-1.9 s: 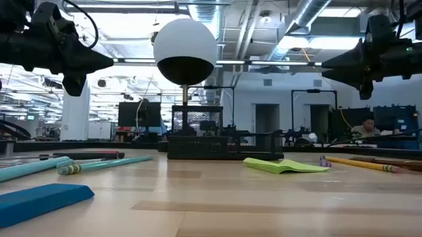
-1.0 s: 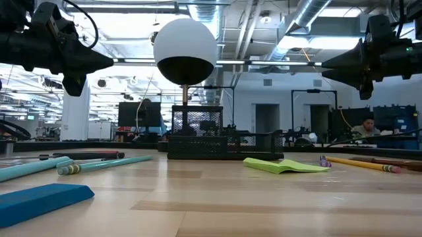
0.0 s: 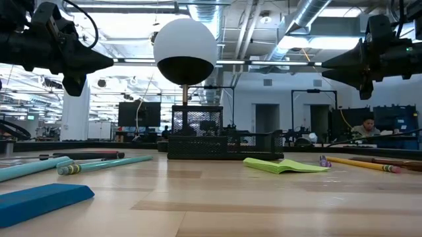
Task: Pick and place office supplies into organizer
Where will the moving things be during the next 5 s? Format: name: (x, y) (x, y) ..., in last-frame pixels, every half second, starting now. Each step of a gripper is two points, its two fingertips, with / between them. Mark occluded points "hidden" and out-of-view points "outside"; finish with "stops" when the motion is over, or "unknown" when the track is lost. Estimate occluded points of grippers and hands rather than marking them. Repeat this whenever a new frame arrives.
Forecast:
robot's left gripper: (113, 62)/(113, 62) (113, 62)/(113, 62) (113, 62)/(113, 62) (114, 63)/(114, 63) (113, 77)/(113, 77) (102, 134)/(103, 130) (95, 153)/(96, 152) (101, 148)/(102, 146) (100, 149)/(100, 147) (96, 153)/(97, 150) (102, 163)/(104, 162)

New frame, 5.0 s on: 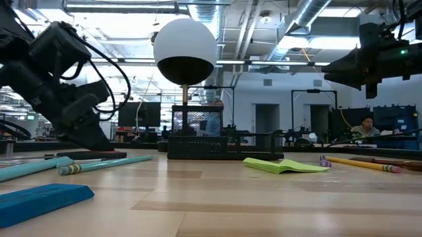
red and black scissors: (80, 155) (85, 152) (93, 146) (115, 115) (150, 74) (190, 61) (217, 71) (211, 100) (208, 107) (209, 109) (209, 110)
robot's left gripper: (102, 163)/(104, 162) (108, 163)/(109, 163) (120, 152)/(120, 152) (148, 105)/(148, 105) (162, 41)/(163, 41) (195, 21)/(196, 21) (221, 54)/(222, 54) (218, 77)/(220, 78) (211, 82)/(212, 83) (212, 80)/(215, 82) (202, 75)/(211, 81)
robot's right gripper: (322, 71)/(324, 77) (322, 71)/(324, 77) (322, 71)/(324, 77) (322, 71)/(324, 77) (322, 71)/(324, 77) (322, 71)/(324, 77) (319, 81)/(322, 86) (318, 92)/(321, 97) stops

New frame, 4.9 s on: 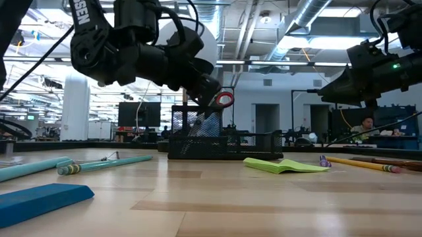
teal pencil with eraser: (104, 165) (104, 165) (104, 165) (104, 165) (104, 165) (104, 165) (104, 165) (110, 165) (120, 165) (123, 165) (115, 163)
robot's left gripper: (202, 79)/(210, 84) (205, 42)/(216, 52) outside/(210, 9) outside (139, 66)/(145, 58) (57, 146)/(59, 140) (62, 155)/(66, 148) (58, 166)/(67, 157) (35, 193)/(49, 191) (63, 184)/(81, 181) (60, 171)/(81, 171)
robot's right gripper: (318, 95)/(321, 100) (318, 95)/(321, 100) (318, 95)/(321, 100) (319, 107)/(322, 112) (322, 124)/(326, 127) (321, 126)/(325, 128) (320, 125)/(324, 127) (320, 125)/(324, 127) (321, 129)/(325, 130) (318, 126)/(322, 128) (318, 126)/(322, 128)

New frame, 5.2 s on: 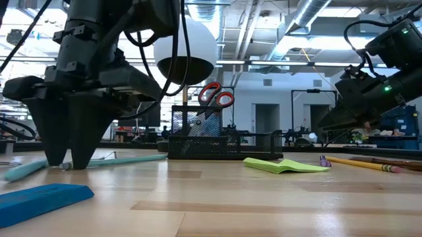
thick teal pen: (29, 169) (8, 167) hidden hidden hidden hidden hidden hidden hidden hidden hidden
robot's left gripper: (48, 168)/(69, 171) outside/(16, 171) (31, 170)/(49, 173) (37, 173)/(56, 174) (53, 171)/(68, 173) (69, 171)/(73, 171) (56, 172)/(62, 172) (33, 173)/(41, 173) (54, 172)/(62, 173) (57, 172)/(62, 172) (63, 165)/(63, 165)

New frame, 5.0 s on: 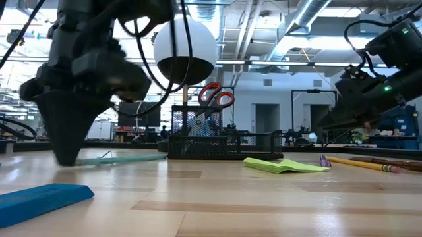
robot's left gripper: (63, 165)/(63, 165) (80, 110)/(80, 110) (100, 112)/(101, 111) (57, 157)/(67, 161) (60, 149)/(68, 156) (51, 141)/(57, 149) (47, 140)/(53, 149) (48, 152)/(56, 158) (70, 153)/(80, 159) (58, 162)/(70, 168) (58, 172)/(72, 178)
robot's right gripper: (318, 126)/(322, 128) (311, 82)/(308, 85) (315, 37)/(306, 38) (259, 76)/(252, 74) (229, 113)/(222, 108) (231, 106)/(225, 100) (254, 116)/(241, 107) (248, 129)/(222, 116) (211, 103)/(193, 96) (208, 97)/(192, 93) (202, 93)/(189, 90)

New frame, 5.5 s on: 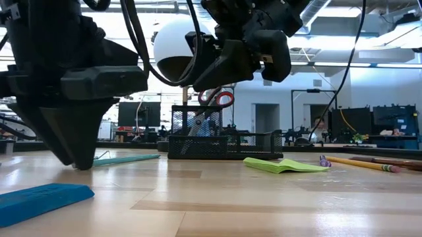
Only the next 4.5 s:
teal pencil with eraser: (115, 161) (115, 161) (117, 161) (109, 161) (89, 166) (92, 167) (85, 168) (90, 168) (96, 168) (99, 165)
robot's left gripper: (75, 166)/(90, 170) (73, 168)/(83, 171) (51, 178)/(55, 179) (20, 188)/(23, 190) outside outside outside outside outside (2, 177)/outside
robot's right gripper: (196, 88)/(183, 84) (196, 88)/(183, 83) (193, 84)/(180, 79) (165, 110)/(148, 103) (159, 111)/(147, 106) (168, 121)/(154, 118) (188, 105)/(174, 107) (181, 142)/(164, 139) (165, 169)/(151, 167) (170, 188)/(161, 185)

